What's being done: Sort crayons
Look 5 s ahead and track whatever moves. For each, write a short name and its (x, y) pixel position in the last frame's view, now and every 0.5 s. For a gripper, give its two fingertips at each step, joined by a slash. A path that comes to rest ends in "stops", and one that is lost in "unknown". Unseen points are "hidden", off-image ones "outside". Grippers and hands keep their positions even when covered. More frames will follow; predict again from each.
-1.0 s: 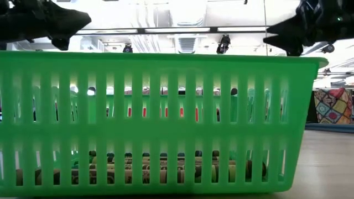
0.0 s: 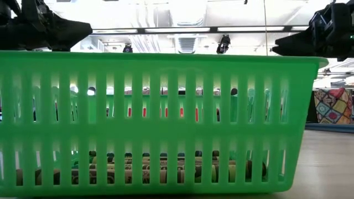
left gripper: (92, 31)/(90, 24) (93, 33)/(90, 26) (93, 37)/(92, 32) (94, 41)/(93, 37) (93, 47)/(92, 43) (92, 53)/(91, 50) (94, 53)/(93, 50) (92, 49)/(91, 46) (93, 49)/(92, 47) (94, 50)/(93, 48) (95, 51)/(94, 49)
right gripper: (272, 49)/(275, 41) (273, 50)/(275, 44) (276, 58)/(277, 53) (279, 66)/(280, 62) (277, 65)/(279, 61) (275, 62)/(276, 58) (277, 63)/(278, 59) stops

